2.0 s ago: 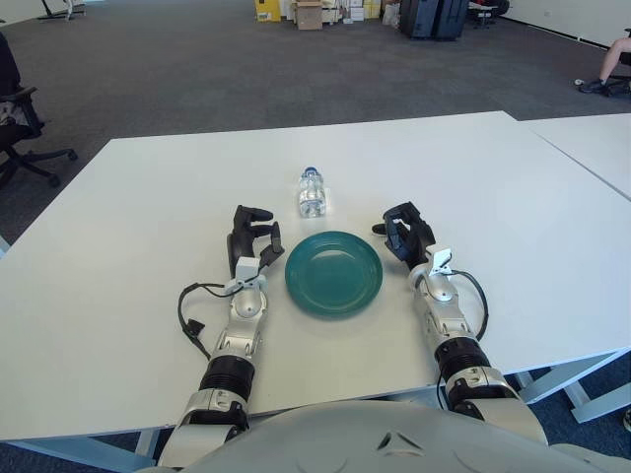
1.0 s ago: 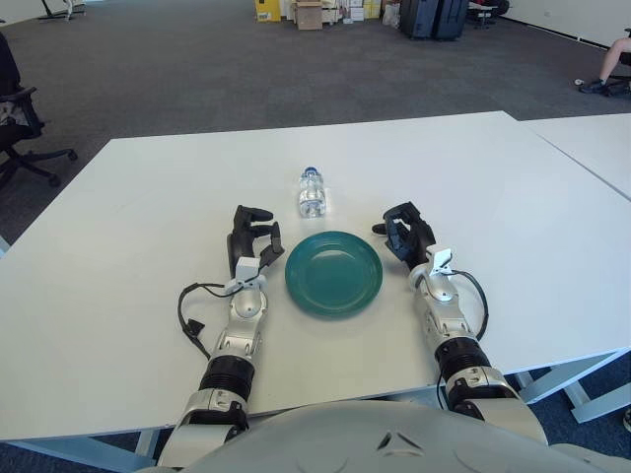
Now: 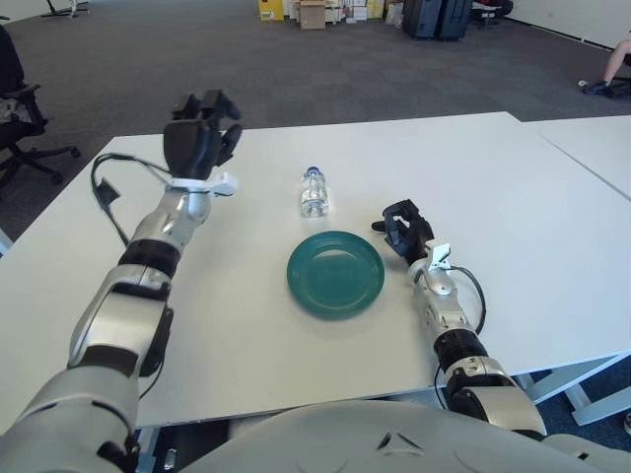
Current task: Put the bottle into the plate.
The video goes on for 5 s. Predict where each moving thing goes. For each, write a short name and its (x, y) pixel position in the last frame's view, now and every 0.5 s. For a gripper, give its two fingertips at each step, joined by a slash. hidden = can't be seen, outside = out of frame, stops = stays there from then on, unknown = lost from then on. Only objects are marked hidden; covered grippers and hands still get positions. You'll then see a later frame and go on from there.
left gripper: (239, 126)/(238, 115) (257, 154)/(262, 146) (275, 183)/(286, 176) (293, 211)/(311, 207) (294, 211)/(313, 208) (296, 205)/(322, 194) (296, 179)/(323, 161) (296, 153)/(317, 128) (287, 177)/(308, 151) (292, 202)/(310, 182) (299, 208)/(317, 187)

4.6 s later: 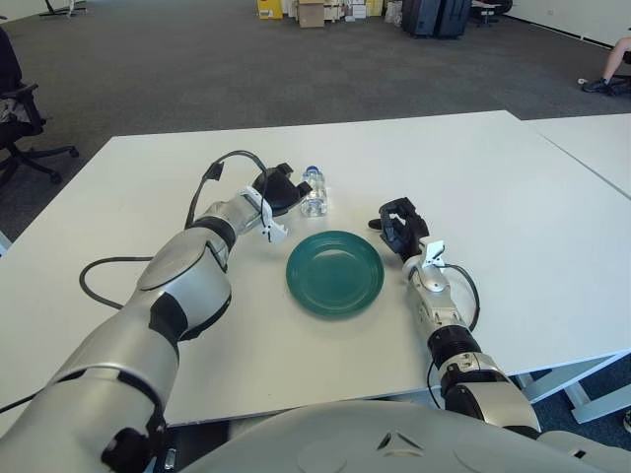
left gripper: (294, 207)/(311, 188) (300, 208)/(318, 187) (307, 209)/(326, 185) (309, 205)/(325, 182) (307, 199)/(319, 183) (306, 199)/(316, 183) (302, 203)/(319, 172) (300, 203)/(323, 152) (300, 202)/(326, 145) (302, 207)/(333, 156) (309, 215)/(342, 181)

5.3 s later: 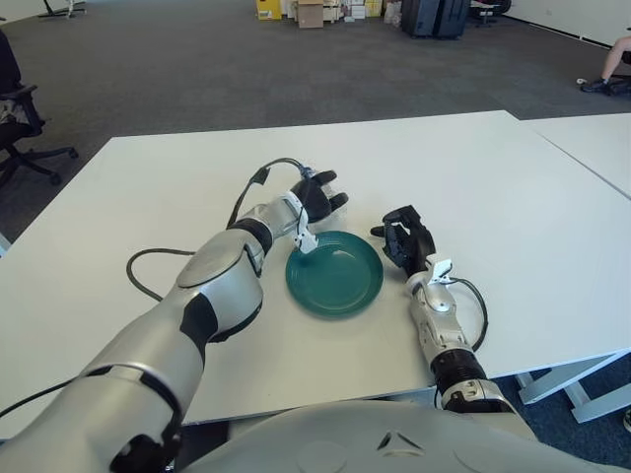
clear plastic bottle with blue cap: (320, 191) (319, 191) (313, 191) (298, 189) (283, 188) (271, 189) (259, 189) stops
left gripper: (315, 219)/(347, 197) (315, 221)/(341, 208) (311, 218)/(336, 204) (298, 215)/(321, 197) (285, 214)/(307, 195) (265, 218)/(289, 193) (245, 222)/(270, 191) (245, 222)/(270, 191) (245, 222)/(269, 191) (245, 222)/(269, 191) (245, 217)/(271, 184)

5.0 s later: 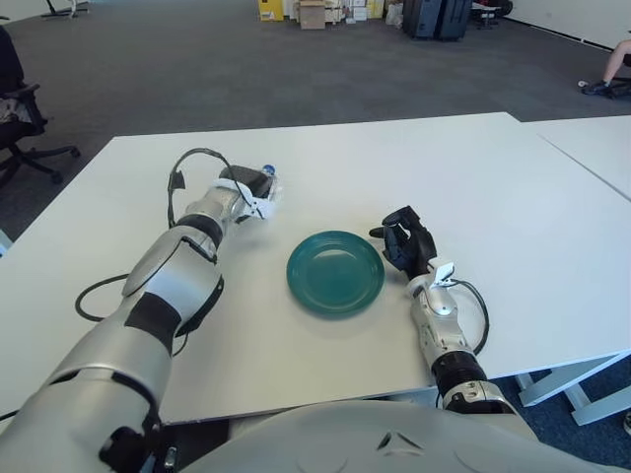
clear plastic bottle with blue cap: (260, 190) (255, 192) (252, 191) (250, 191) (252, 191) (254, 190) (255, 190) (253, 189) (250, 192) (247, 196) (247, 197)
left gripper: (245, 217)/(271, 184) (248, 123)/(266, 85) (258, 151)/(277, 111) (258, 151)/(277, 110) (256, 177)/(272, 135) (253, 203)/(267, 160) (253, 220)/(265, 178) (259, 221)/(266, 182) (258, 225)/(263, 190) (252, 229)/(258, 195) (250, 231)/(257, 195)

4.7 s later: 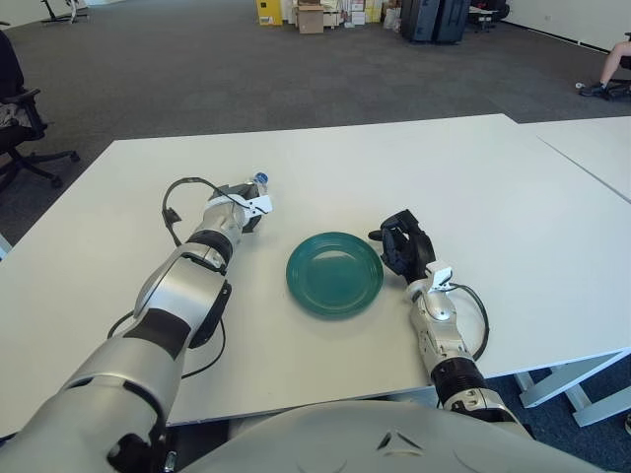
clear plastic bottle with blue cap: (246, 197) (247, 197) (247, 197) (248, 197) (251, 199) (258, 203) (279, 216) stops
left gripper: (249, 231)/(256, 195) (250, 231)/(257, 195) (250, 231)/(257, 195) (250, 230)/(258, 197) (249, 226)/(260, 204) (252, 225)/(264, 212) (270, 230)/(275, 222) (274, 220)/(279, 212) (271, 175)/(274, 168) (282, 154)/(283, 140) (288, 153)/(289, 126)

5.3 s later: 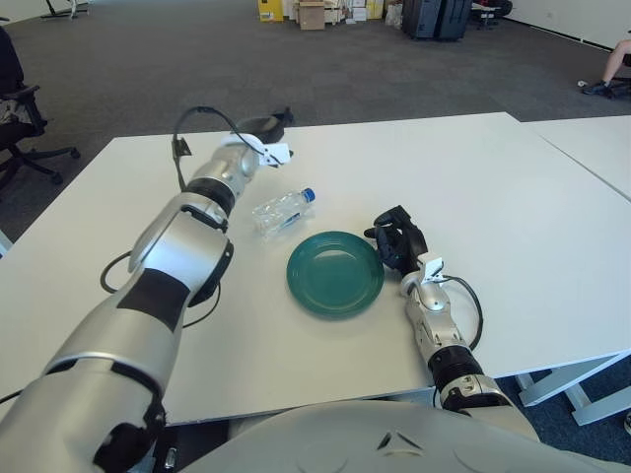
left gripper: (292, 154)/(292, 119) (306, 189)/(298, 162) (298, 198)/(293, 176) (283, 200)/(280, 180) (264, 198)/(263, 179) (268, 202)/(268, 184) (270, 195)/(271, 179) (259, 176)/(262, 166) (250, 159)/(256, 150) (250, 144)/(262, 121) (253, 153)/(275, 133)

